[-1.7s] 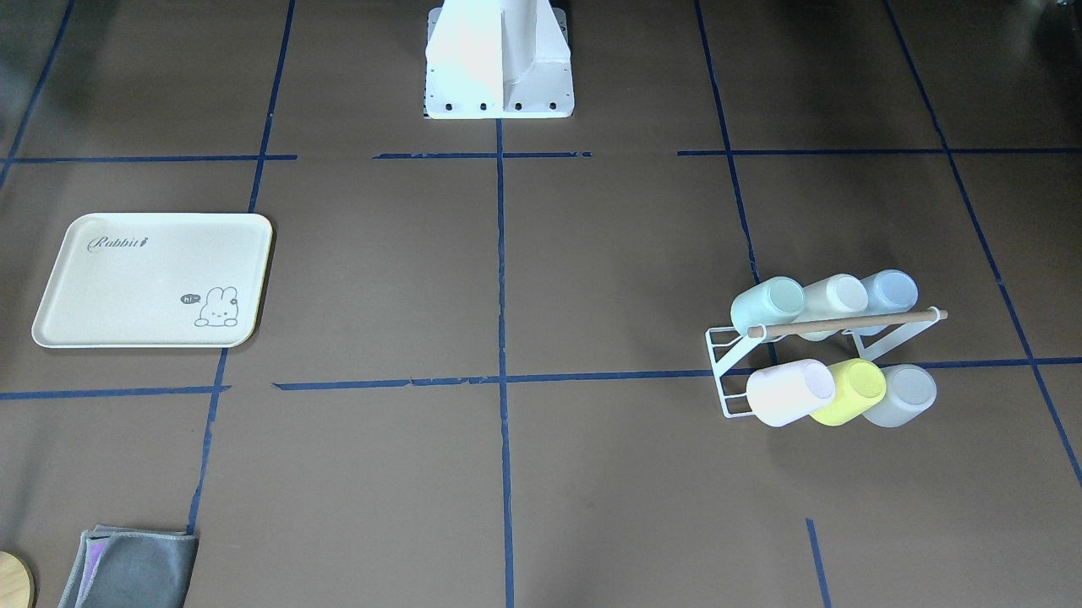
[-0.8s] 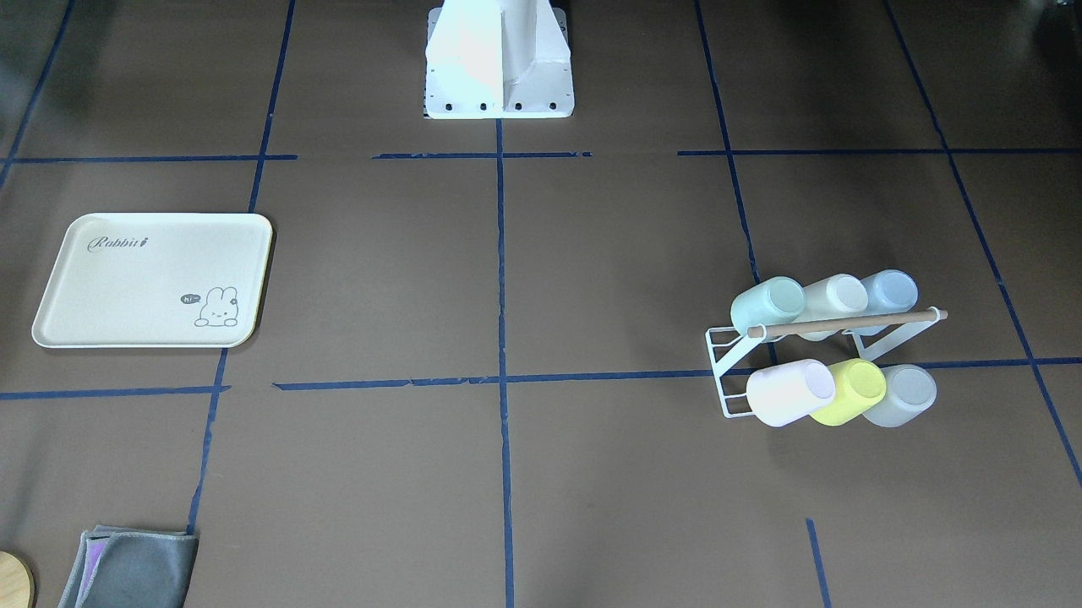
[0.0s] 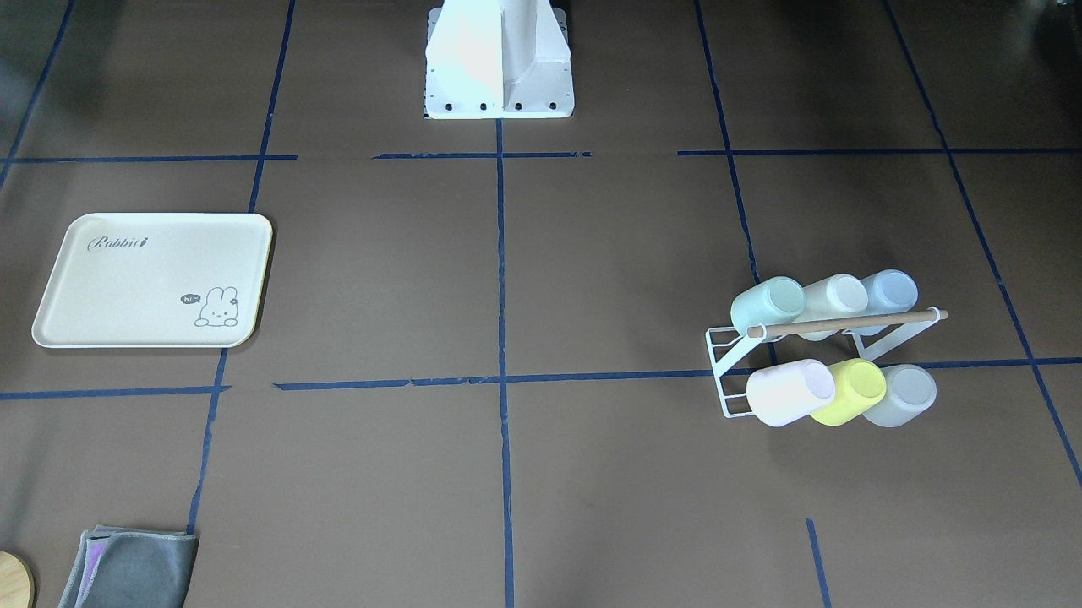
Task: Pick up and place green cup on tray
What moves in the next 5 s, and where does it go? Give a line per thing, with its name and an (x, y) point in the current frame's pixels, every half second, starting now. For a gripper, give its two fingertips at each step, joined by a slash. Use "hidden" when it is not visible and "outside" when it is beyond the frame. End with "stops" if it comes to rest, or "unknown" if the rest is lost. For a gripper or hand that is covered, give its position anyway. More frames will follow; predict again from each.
robot's right gripper: outside outside outside outside (0, 265)/outside (45, 268)/outside (76, 270)/(19, 271) (83, 274)/(26, 274) (81, 276)/(27, 275) (73, 279)/(43, 278) (66, 279)/(56, 279)

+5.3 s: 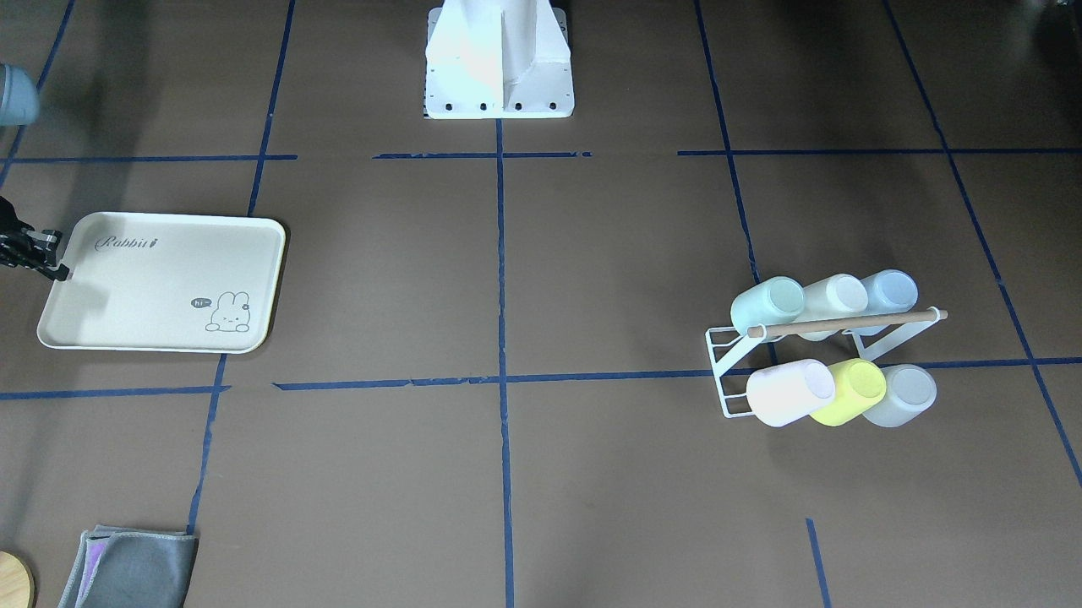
white rabbit tray: (164, 282) (219, 282) (275, 282) (337, 279) (405, 272) (474, 265) (494, 272) stops
robot's left gripper: outside outside outside outside outside outside outside outside outside outside/(1028, 213) (1041, 202)/(949, 180)
robot's right gripper: (64, 276)/(61, 277) (57, 266)/(54, 266) (106, 274)/(104, 274) (272, 272)/(270, 273) (375, 260)/(372, 260) (390, 253)/(387, 254) (394, 252)/(390, 253) (405, 250)/(364, 257) (364, 260)/(309, 262) (272, 267)/(207, 264) (195, 272)/(124, 271)

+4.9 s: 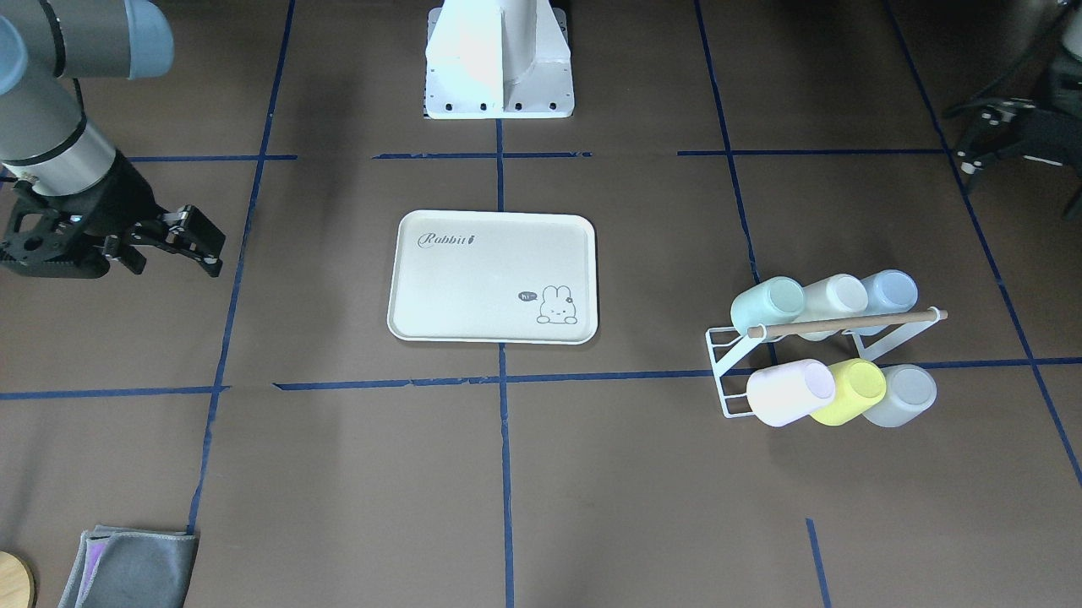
robot's left gripper: (1066, 215)/(973, 191) (977, 180)/(894, 158) (910, 196)/(864, 170) (839, 213)/(834, 185) (802, 230)/(830, 194) (756, 259)/(793, 220) (743, 287)/(782, 248) (739, 306)/(779, 267) (741, 319)/(781, 281) (750, 328)/(789, 288) (760, 335)/(798, 295)
robot's right gripper: (217, 269)/(147, 268) (146, 274)/(71, 274) (103, 272)/(26, 274) (78, 278)/outside (75, 280)/outside stops

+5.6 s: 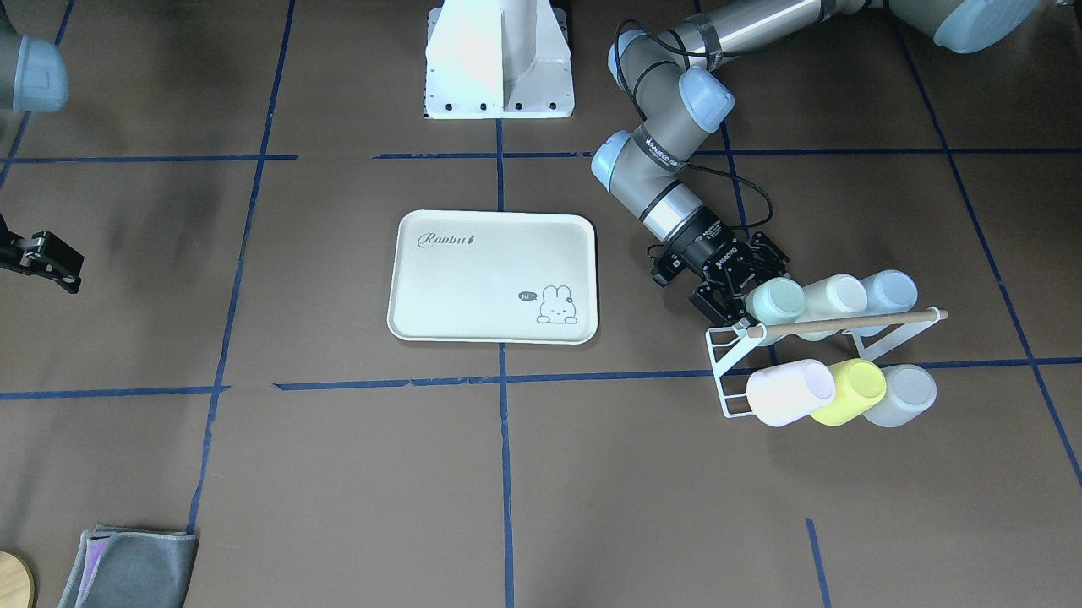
pale green cup: (771, 306) (775, 306) (779, 306) (781, 303) (782, 297) (789, 289) (811, 277) (823, 223) (787, 197) (701, 206) (615, 214)
robot's left gripper: (764, 337)/(798, 302) (773, 337)/(800, 308) (777, 337)/(804, 307) (777, 332)/(805, 303) (778, 324)/(807, 295) (784, 314)/(813, 284) (809, 299)/(839, 270) (835, 245)/(860, 226) (815, 199)/(805, 196) (731, 211)/(696, 209) (640, 229)/(599, 218)

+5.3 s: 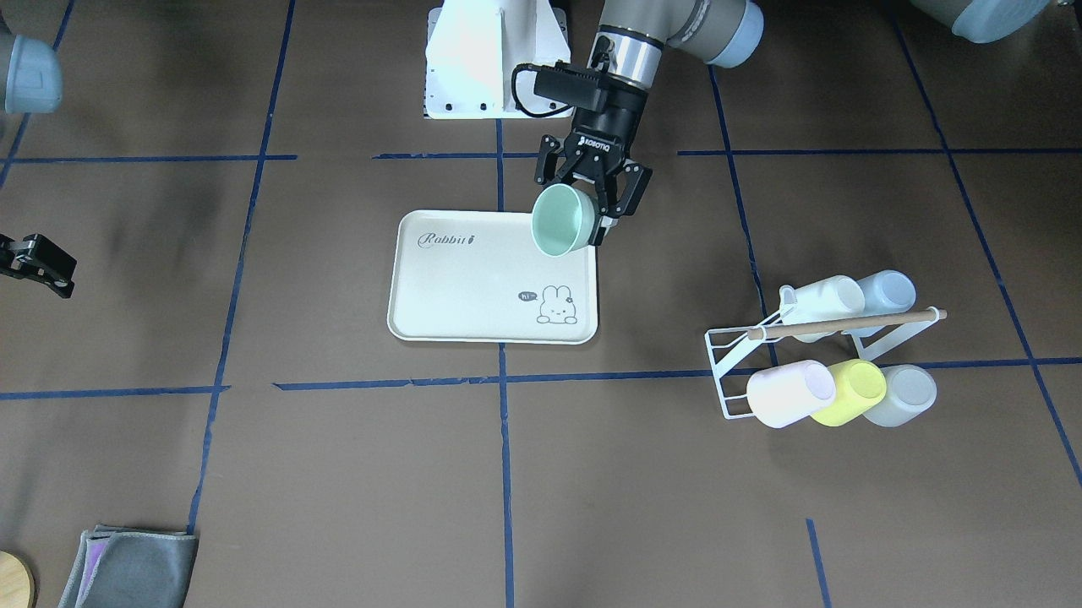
pale green cup: (566, 220) (541, 229) (521, 242) (505, 256) (502, 260) stops
robot's left gripper: (589, 243)/(548, 226) (548, 252)/(509, 228) (534, 265)/(499, 238) (514, 280)/(480, 252) (507, 286)/(474, 258) (507, 289)/(473, 259) (510, 289)/(471, 256) (512, 288)/(468, 250) (502, 277)/(454, 238) (562, 287)/(504, 248) (750, 306)/(676, 268)

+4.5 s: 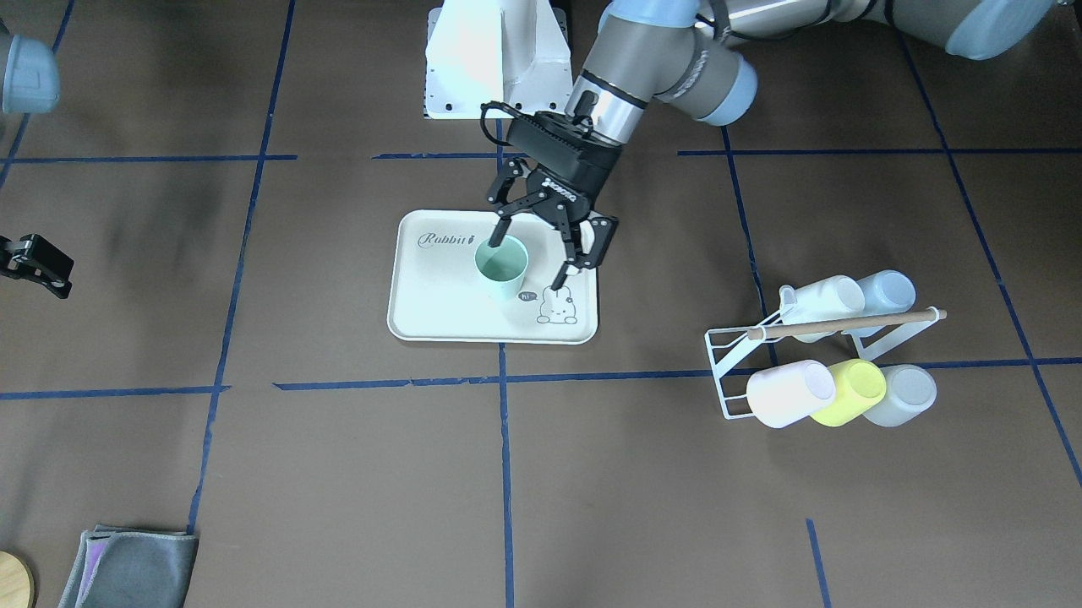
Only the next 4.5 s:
robot's left gripper: (551, 286)/(494, 247) (726, 304)/(653, 265) (1011, 314)/(935, 287) outside outside outside outside stops
robot's right gripper: (65, 292)/outside (60, 294)/outside outside outside outside outside outside outside outside outside

